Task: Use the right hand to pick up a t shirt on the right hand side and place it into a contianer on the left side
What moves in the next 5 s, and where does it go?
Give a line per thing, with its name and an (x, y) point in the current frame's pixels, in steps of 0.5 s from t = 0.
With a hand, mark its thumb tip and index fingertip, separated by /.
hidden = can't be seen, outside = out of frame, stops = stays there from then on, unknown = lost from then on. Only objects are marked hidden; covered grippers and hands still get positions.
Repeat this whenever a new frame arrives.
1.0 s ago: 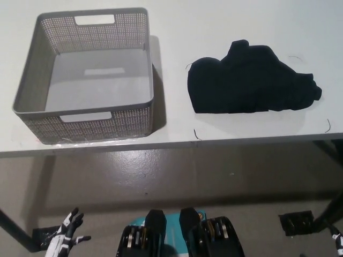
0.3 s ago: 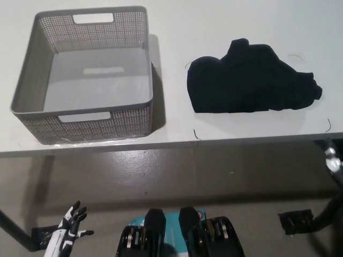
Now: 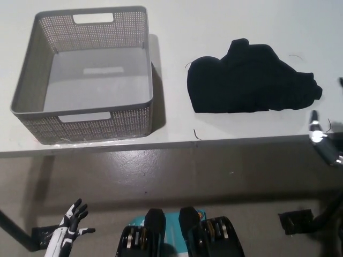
left robot hand: (95, 230)/(87, 205) (98, 222)/(90, 199) (98, 224)/(92, 200) (99, 222)/(92, 198) (100, 219)/(94, 194) (102, 214)/(96, 188) (103, 212)/(96, 185) (104, 210)/(97, 182) (105, 203)/(98, 173) (106, 198)/(98, 167) (104, 203)/(97, 172)
right robot hand: (315, 111)/(340, 79) (294, 100)/(314, 68) (290, 95)/(311, 63) (275, 92)/(295, 58) (260, 99)/(278, 64) (247, 113)/(264, 76) (242, 115)/(259, 77) (242, 107)/(257, 69) (250, 104)/(260, 75) (259, 102)/(266, 81) (264, 92)/(271, 75)

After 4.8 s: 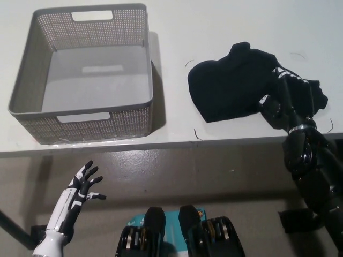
black t-shirt: (251, 86) (253, 78) (206, 0) (147, 29) (100, 57) (109, 72) (113, 76) stops
left robot hand: (106, 198)/(98, 167) (102, 210)/(94, 179) (101, 211)/(93, 181) (125, 215)/(120, 184) (147, 217)/(145, 187) (154, 217)/(154, 190) (156, 219)/(157, 193) (155, 221)/(156, 194) (152, 229)/(153, 202) (141, 239)/(139, 213) (126, 242)/(122, 217)
right robot hand: (260, 98)/(267, 81) (270, 82)/(275, 65) (232, 2)/(237, 0) (169, 25)/(169, 14) (117, 51)/(113, 31) (108, 67)/(105, 50) (96, 72)/(94, 55) (90, 63)/(93, 19) (146, 70)/(151, 21) (252, 168)/(259, 126) (309, 240)/(318, 223)

